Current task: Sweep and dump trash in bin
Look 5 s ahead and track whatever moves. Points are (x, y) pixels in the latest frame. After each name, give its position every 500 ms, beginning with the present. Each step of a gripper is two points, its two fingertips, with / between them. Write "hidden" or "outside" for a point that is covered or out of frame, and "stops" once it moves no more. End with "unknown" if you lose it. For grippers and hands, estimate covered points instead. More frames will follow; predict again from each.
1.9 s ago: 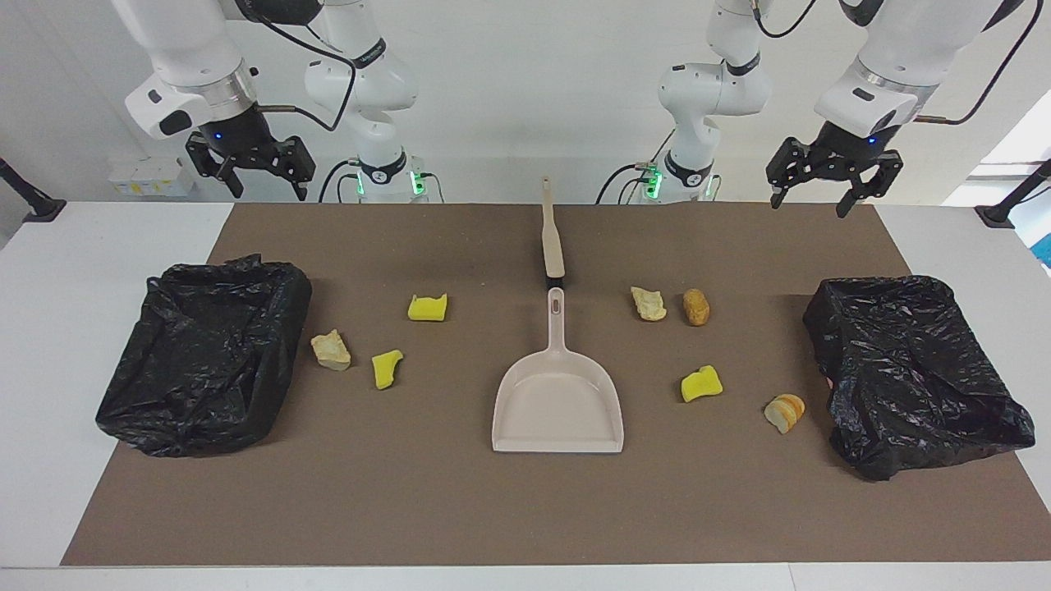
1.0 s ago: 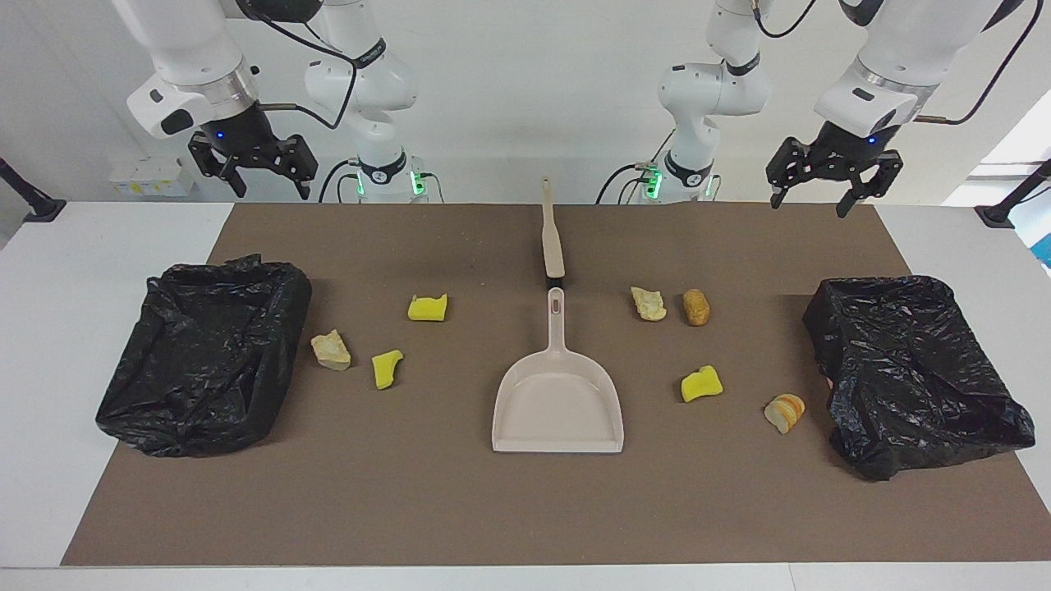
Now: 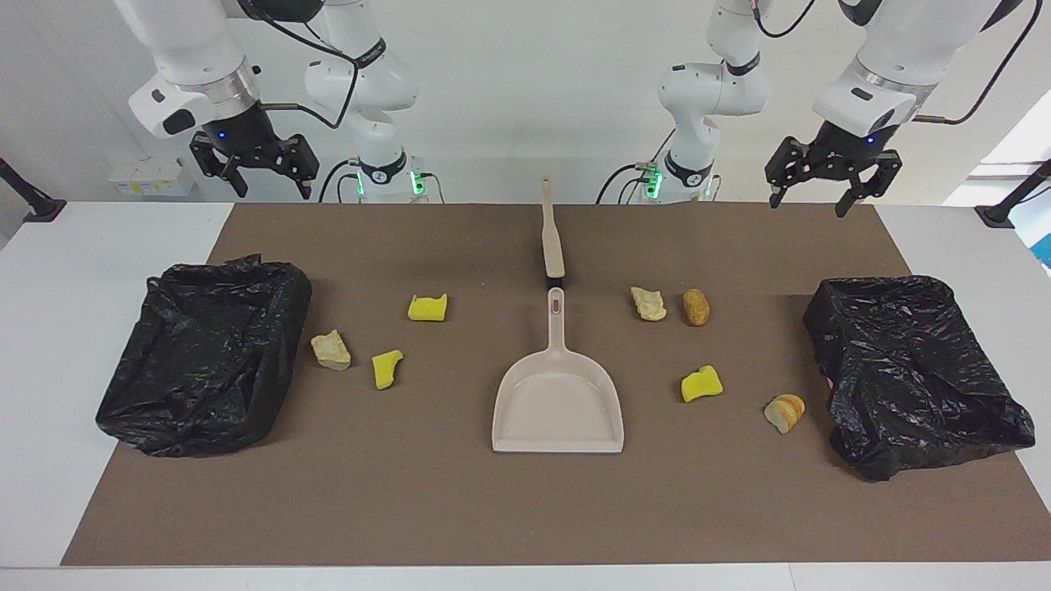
robot's left gripper: (777, 204)/(838, 211) (777, 204)/(838, 211) (767, 203)/(828, 211) (716, 196)/(775, 207) (628, 204)/(681, 212) (574, 207)/(620, 213) (543, 207)/(583, 213) (531, 203)/(569, 209) stops
robot's right gripper: (246, 193)/(305, 195) (246, 193)/(305, 195) (245, 193)/(304, 195) (245, 193)/(304, 195) (244, 192)/(303, 195) (244, 184)/(302, 187) (254, 190)/(313, 191) (284, 224)/(342, 221) (344, 264)/(399, 258) (424, 304)/(475, 297) (482, 323)/(530, 314)

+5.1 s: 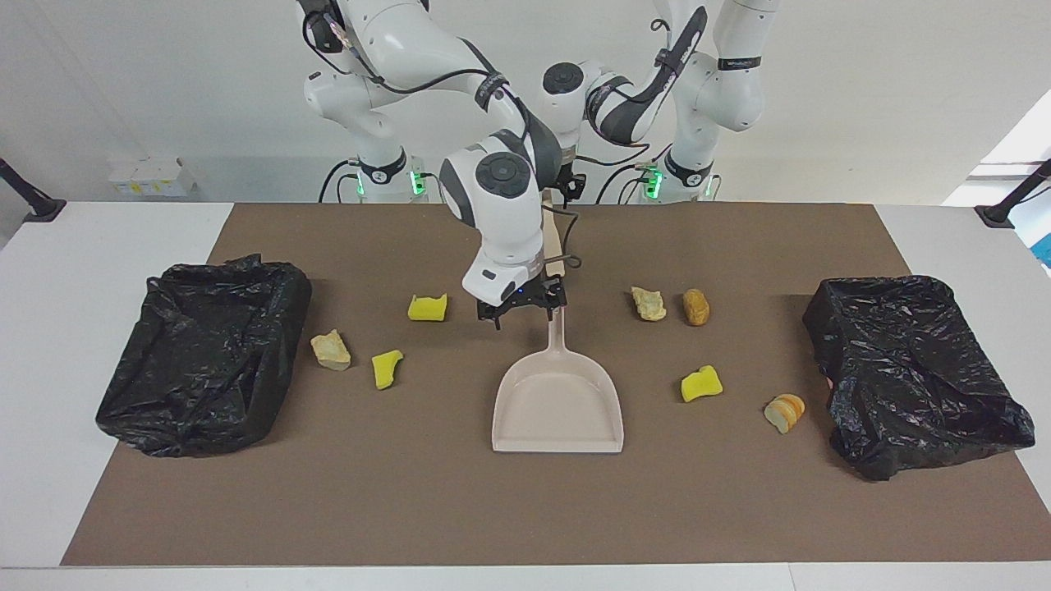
beige dustpan: (557, 394) (557, 394) (560, 393) (558, 390) (537, 371) (513, 331) (512, 319) (510, 311) (508, 310) (512, 313) (519, 314)
beige hand brush: (552, 240) (552, 240) (559, 241) (599, 258) (675, 286) (735, 296) (732, 288) (705, 284) (659, 286) (601, 286) (565, 281)
pale bread piece: (649, 304) (649, 304) (649, 304) (649, 304) (649, 304) (649, 304) (649, 304) (649, 304) (625, 302) (575, 299) (529, 296)
brown nugget: (696, 307) (696, 307) (696, 307) (696, 307) (696, 307) (696, 307) (696, 307) (692, 307) (650, 312) (592, 321) (544, 325)
robot's left gripper: (534, 203)/(563, 206) (543, 206)/(553, 208) (544, 210)/(554, 211) (583, 224)/(594, 224) (658, 246)/(670, 243) (711, 256)/(722, 252) (702, 245)/(713, 241) (677, 245)/(687, 242) (633, 257)/(643, 254) (578, 249)/(589, 248) (542, 239)/(553, 239)
robot's right gripper: (497, 326)/(544, 318) (528, 331)/(572, 326) (542, 334)/(561, 331) (539, 332)/(554, 329) (487, 316)/(502, 310) (457, 287)/(468, 276) (460, 283)/(466, 271) (452, 288)/(457, 276) (447, 296)/(450, 284) (453, 302)/(455, 289) (462, 306)/(463, 293)

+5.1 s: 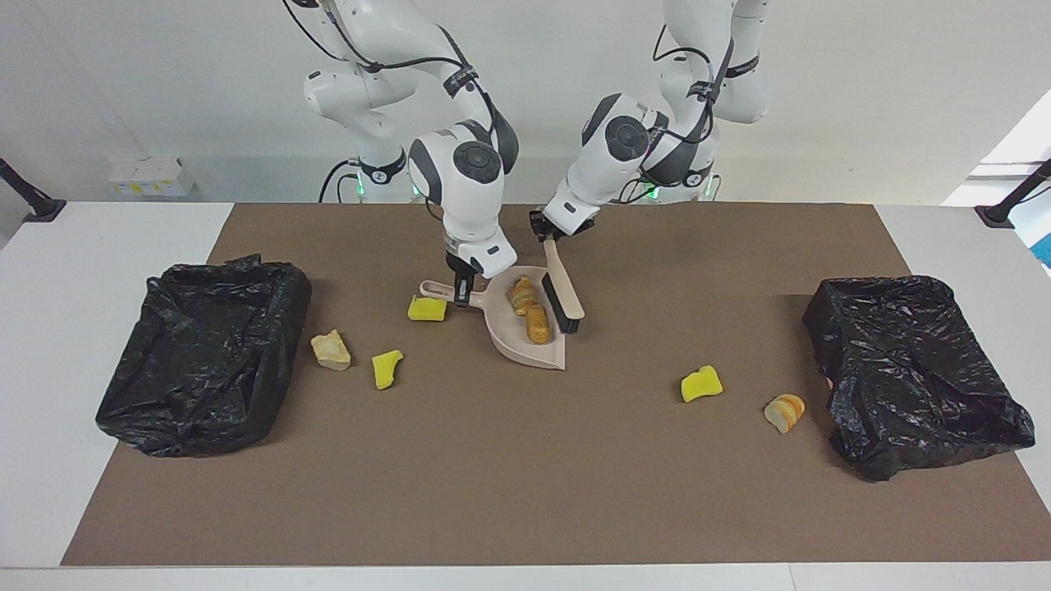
beige hand brush: (560, 281) (618, 310) (729, 360) (813, 380) (818, 381) (759, 372) (663, 352) (578, 323) (556, 300) (567, 286) (590, 272)
brown nugget: (537, 325) (537, 325) (537, 325) (537, 325) (537, 325) (537, 325) (537, 325) (527, 324) (504, 317) (497, 317) (481, 317)
yellow sponge piece: (701, 384) (701, 384) (701, 384) (701, 384) (701, 384) (689, 379) (628, 353) (550, 332) (527, 322) (520, 322) (505, 322)
bread piece with orange crust: (785, 412) (785, 412) (785, 412) (785, 412) (785, 412) (742, 403) (645, 381) (564, 349) (541, 338) (538, 339) (526, 341)
robot's left gripper: (541, 240)/(552, 240) (591, 265)/(602, 264) (692, 312)/(704, 310) (775, 334)/(788, 332) (787, 335)/(799, 332) (735, 325)/(747, 325) (647, 303)/(660, 303) (563, 279)/(574, 279) (540, 259)/(551, 260) (555, 240)/(567, 240) (571, 225)/(582, 224)

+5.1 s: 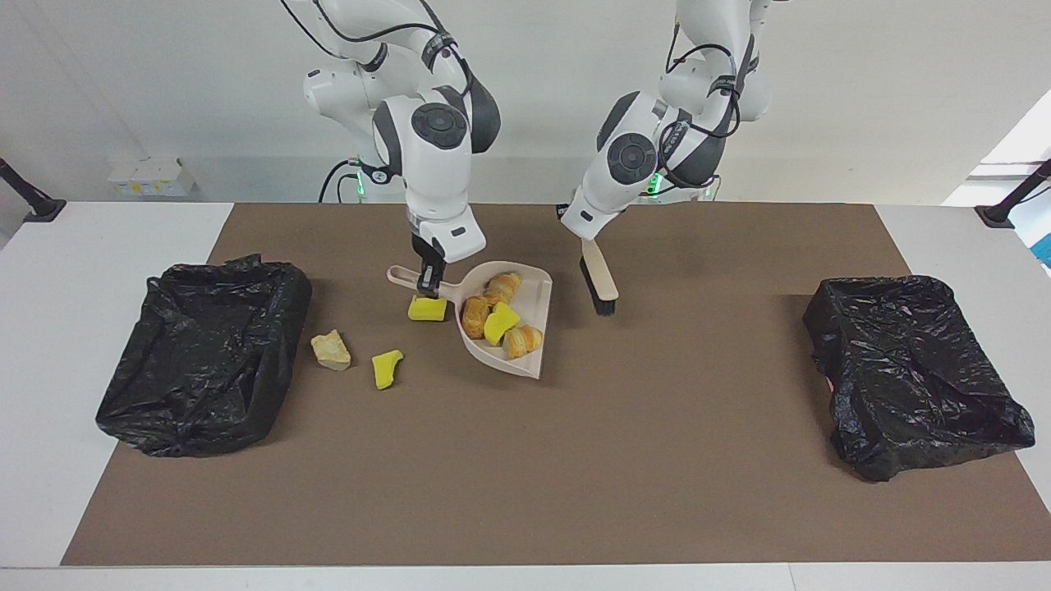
beige dustpan: (498, 312) (430, 306) (327, 298) (206, 296) (138, 295) (130, 295) (146, 301) (192, 306) (262, 322) (342, 341) (440, 361)
beige hand brush: (596, 268) (580, 253) (567, 243) stops
pale bread piece: (502, 287) (437, 279) (341, 270) (236, 271) (224, 282) (256, 288) (253, 290) hidden hidden (253, 291) (253, 291)
brown nugget: (476, 317) (403, 310) (300, 302) (183, 296) (182, 301) (248, 310) (255, 312) hidden hidden (255, 312) (255, 312)
yellow sponge piece: (501, 322) (431, 316) (328, 307) (211, 306) (177, 326) (197, 344) (189, 354) (170, 355) stops
bread piece with orange crust: (522, 341) (455, 335) (353, 330) (234, 331) (203, 347) (222, 358) (220, 358) hidden hidden (220, 358) (220, 358)
robot's left gripper: (575, 223)/(586, 221) (561, 209)/(572, 207) (548, 201)/(559, 200) (549, 202)/(559, 201) (544, 203)/(560, 202) (538, 218)/(571, 216) (568, 257)/(611, 258) (637, 279)/(688, 283) (713, 238)/(772, 241) (774, 201)/(835, 204) (789, 191)/(850, 197)
robot's right gripper: (434, 297)/(437, 284) (358, 291)/(363, 277) (248, 283)/(254, 268) (100, 272)/(112, 258) (28, 249)/(40, 235) (34, 254)/(46, 239) (47, 258)/(61, 244) (99, 266)/(115, 253) (191, 258)/(209, 249) (306, 269)/(324, 264) (426, 295)/(442, 292)

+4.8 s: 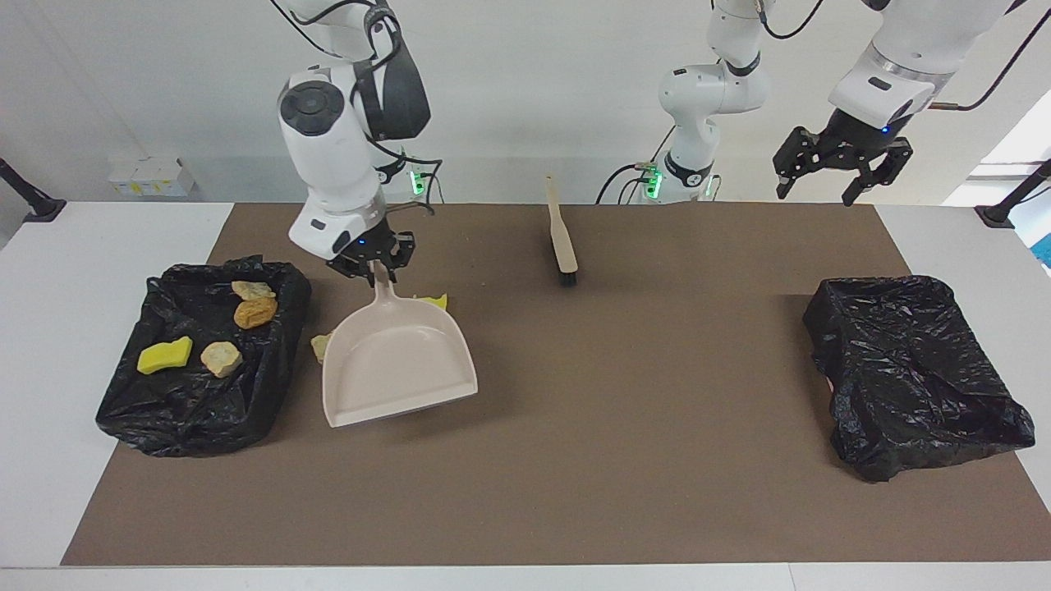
beige dustpan: (396, 353) (498, 371) (558, 381) (567, 386) stops
robot's left gripper: (784, 194)/(845, 200) (789, 188)/(850, 195) (795, 187)/(855, 193) (795, 187)/(856, 193) (796, 187)/(856, 192) (806, 187)/(866, 191) (813, 188)/(874, 192) (791, 202)/(853, 209) (687, 253)/(746, 264) (601, 285)/(655, 295) (559, 320)/(607, 329)
robot's right gripper: (372, 283)/(389, 279) (482, 304)/(498, 302) (546, 317)/(561, 317) (555, 324)/(574, 323) (538, 312)/(584, 310) (537, 255)/(581, 252) (525, 216)/(565, 215) (529, 208)/(567, 207) (539, 208)/(569, 207) (543, 204)/(569, 203) (538, 199)/(563, 198)

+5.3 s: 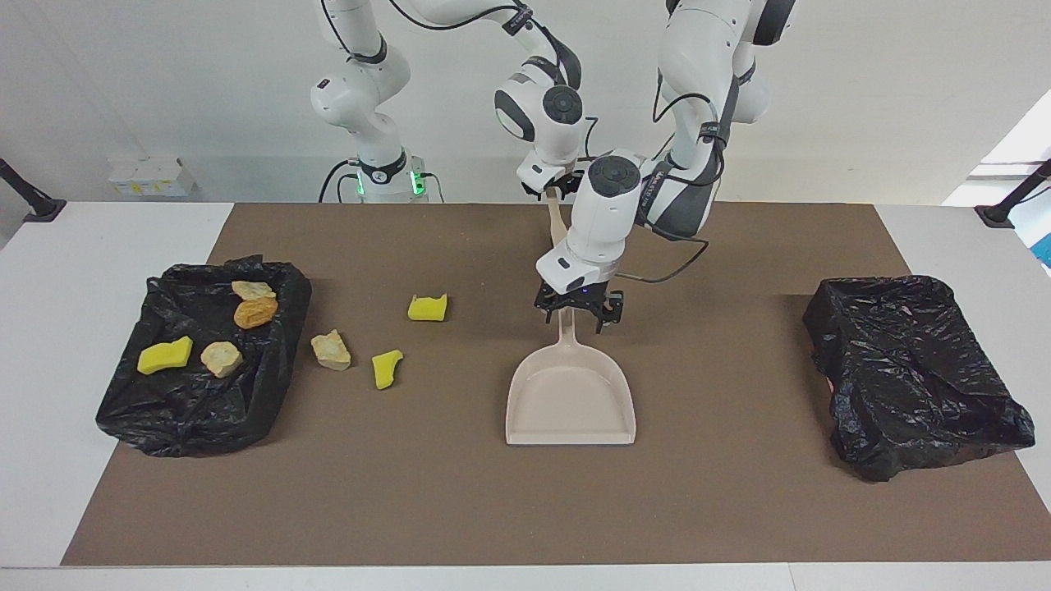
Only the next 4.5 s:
beige dustpan: (570, 389) (570, 389) (570, 389) (567, 392) (595, 373) (608, 351) (574, 331) (580, 327) stops
beige hand brush: (562, 240) (555, 240) (518, 241) (453, 265) (368, 306) (302, 339) (317, 342) (366, 342) (421, 331) (473, 314)
pale bread chunk: (330, 350) (330, 350) (330, 350) (330, 350) (330, 350) (330, 350) (341, 350) (388, 348) (443, 339) (491, 325)
yellow sponge piece: (386, 368) (386, 368) (386, 368) (386, 368) (386, 368) (386, 368) (389, 369) (408, 374) (450, 376) (498, 369)
robot's left gripper: (551, 321)/(597, 330) (551, 323)/(592, 331) (558, 326)/(584, 331) (571, 330)/(586, 333) (643, 316)/(658, 324) (660, 309)/(670, 321) (624, 298)/(630, 309) (632, 296)/(638, 307) stops
robot's right gripper: (539, 198)/(562, 197) (544, 198)/(555, 198) (514, 193)/(525, 193) (459, 212)/(470, 214) (366, 260)/(379, 263) (301, 284)/(314, 286) (309, 286)/(322, 288) (362, 290)/(374, 290) (410, 282)/(422, 281) (466, 261)/(477, 259)

